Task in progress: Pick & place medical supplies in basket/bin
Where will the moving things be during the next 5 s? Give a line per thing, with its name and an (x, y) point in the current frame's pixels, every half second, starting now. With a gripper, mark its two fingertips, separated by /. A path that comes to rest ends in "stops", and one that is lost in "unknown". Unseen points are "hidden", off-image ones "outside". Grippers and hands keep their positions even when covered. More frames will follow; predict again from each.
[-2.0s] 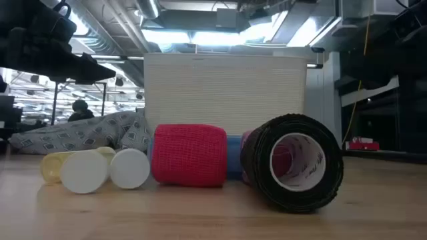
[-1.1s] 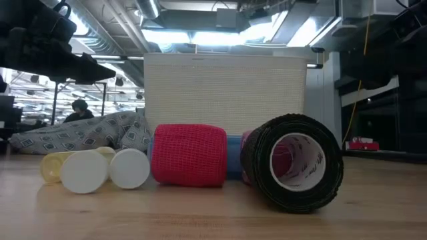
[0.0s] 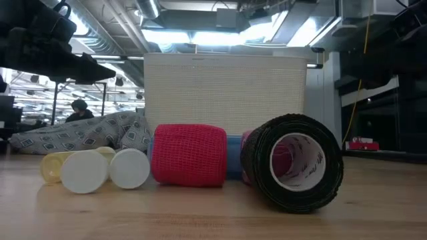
left gripper: (114, 73)/(115, 75) (115, 73)/(116, 75) (114, 47)/(121, 56) (110, 25)/(119, 37) (102, 10)/(115, 27) (107, 15)/(117, 34) (109, 35)/(119, 53) (110, 50)/(119, 67) stops
right gripper: (343, 68)/(342, 71) (343, 55)/(341, 58) (356, 3)/(332, 33) (313, 44)/(301, 66) (280, 46)/(276, 64) (279, 44)/(276, 63) (292, 70)/(293, 95) (296, 77)/(298, 115) (303, 80)/(307, 122) (304, 77)/(310, 123) (296, 104)/(317, 134)

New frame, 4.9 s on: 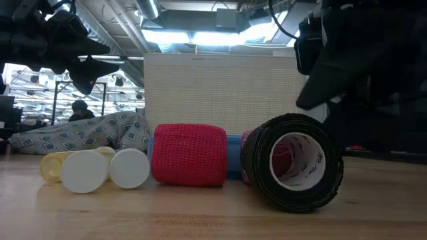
pink bandage roll: (270, 159) (270, 159) (268, 159) (262, 118) (257, 78) (265, 39) (328, 8) hidden hidden hidden hidden
black bandage roll: (292, 163) (292, 163) (287, 157) (282, 160) (277, 162) (274, 164) stops
right gripper: (298, 105)/(319, 135) (288, 97)/(308, 129) (264, 122)/(300, 145) (256, 82)/(293, 111) (247, 42)/(285, 77) (240, 9)/(279, 49) outside outside outside outside outside

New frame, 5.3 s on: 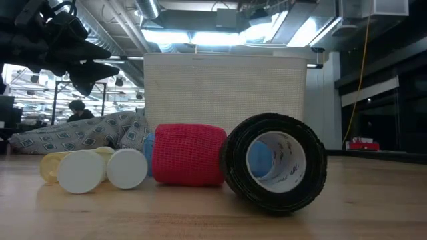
black bandage roll: (274, 164) (274, 164) (274, 164) (274, 164) (274, 164) (274, 164) (274, 164) (275, 164) (277, 164) (264, 136) (240, 89)
red bandage roll: (189, 155) (189, 155) (189, 155) (189, 155) (189, 155) (189, 155) (189, 155) (189, 155) (189, 155) (178, 154) (159, 153)
blue plastic box: (208, 157) (208, 157) (208, 157) (208, 157) (208, 157) (208, 157) (208, 157) (208, 157) (208, 157) (203, 156) (195, 155)
amber pill bottle with white cap: (85, 170) (85, 170) (85, 170) (85, 170) (85, 170) (85, 170) (85, 170) (85, 170) (85, 170) (69, 170) (43, 169)
teal pill bottle with white cap: (127, 168) (127, 168) (127, 168) (127, 168) (127, 168) (127, 168) (127, 168) (127, 168) (127, 168) (117, 167) (99, 165)
yellow translucent pill bottle: (67, 167) (67, 167) (67, 167) (67, 167) (67, 167) (67, 167) (67, 167) (67, 167) (67, 167) (52, 167) (28, 166)
right gripper: outside outside (258, 1)/(262, 9) (258, 18)/(269, 30) (259, 38)/(278, 57) (242, 69)/(286, 98) (225, 91)/(282, 117) (230, 114)/(287, 129) (241, 137)/(297, 141) (239, 115)/(284, 116) (228, 63)/(258, 67)

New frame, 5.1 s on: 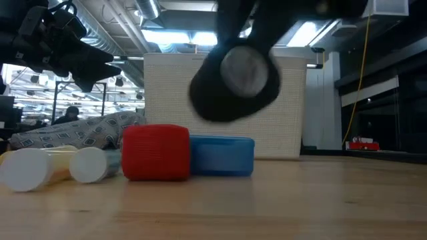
black bandage roll: (235, 80) (386, 146) (418, 160) (419, 161) (419, 161) (421, 161) (421, 158) hidden hidden hidden hidden
right gripper: (225, 52)/(252, 57) outside outside outside (426, 109)/(405, 100) (426, 149)/(406, 146) (424, 155)/(406, 151) outside outside outside outside

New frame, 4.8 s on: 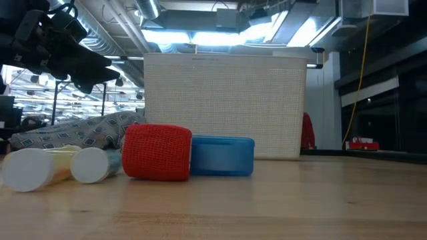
left gripper: (111, 63)/(119, 75) (111, 63)/(119, 75) (111, 63)/(119, 75) (111, 63)/(119, 75) (112, 63)/(120, 75) (112, 66)/(121, 79) (113, 60)/(121, 72) (110, 40)/(123, 56) (108, 43)/(123, 58) stops
right gripper: outside outside outside outside outside outside outside outside (177, 42)/(213, 73) (177, 74)/(211, 103) (177, 105)/(208, 132)

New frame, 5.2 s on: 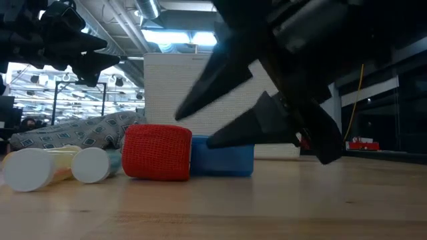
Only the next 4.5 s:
red bandage roll: (157, 153) (153, 152) (154, 152) (198, 115) (272, 53) (330, 4) hidden hidden hidden hidden
right gripper: (177, 118)/(207, 143) (160, 112)/(190, 139) (151, 118)/(183, 144) outside outside outside outside outside outside outside

